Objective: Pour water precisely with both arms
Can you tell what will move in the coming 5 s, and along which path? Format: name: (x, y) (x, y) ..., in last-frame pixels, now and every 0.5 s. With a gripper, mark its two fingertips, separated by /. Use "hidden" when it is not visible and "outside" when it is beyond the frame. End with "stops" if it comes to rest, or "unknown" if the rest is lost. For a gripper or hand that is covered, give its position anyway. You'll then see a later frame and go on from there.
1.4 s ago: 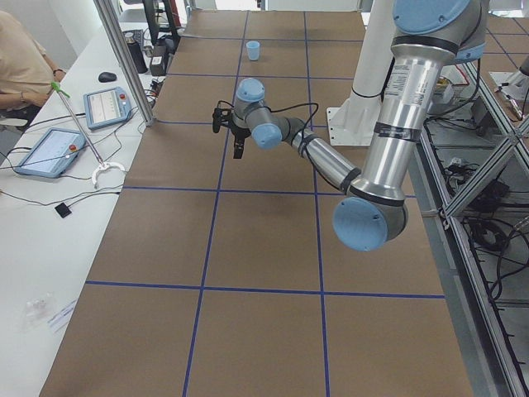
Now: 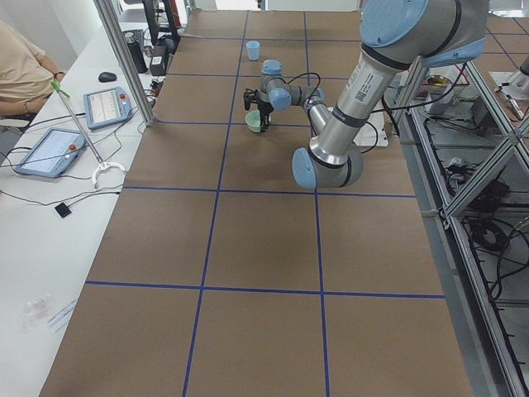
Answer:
pale green bowl: (257, 122) (259, 114) (258, 116) (252, 140) (249, 178) (248, 209) (247, 218) hidden hidden hidden (247, 219)
robot's left gripper: (262, 134)/(261, 126) (263, 127)/(263, 127) (257, 120)/(257, 120) (247, 149)/(247, 149) (242, 189)/(242, 189) (239, 221)/(239, 220) (237, 229)/(239, 226) (212, 244)/(226, 224) (193, 279)/(209, 254) (202, 309)/(215, 279) (210, 310)/(221, 280)

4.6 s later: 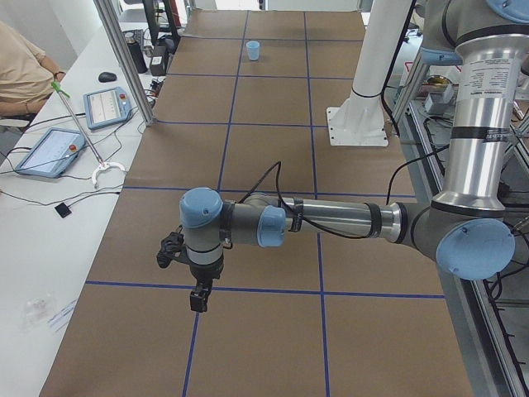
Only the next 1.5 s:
robot's left gripper: (204, 309)/(216, 279) (210, 310)/(222, 280) (214, 311)/(225, 282) (215, 312)/(226, 282)

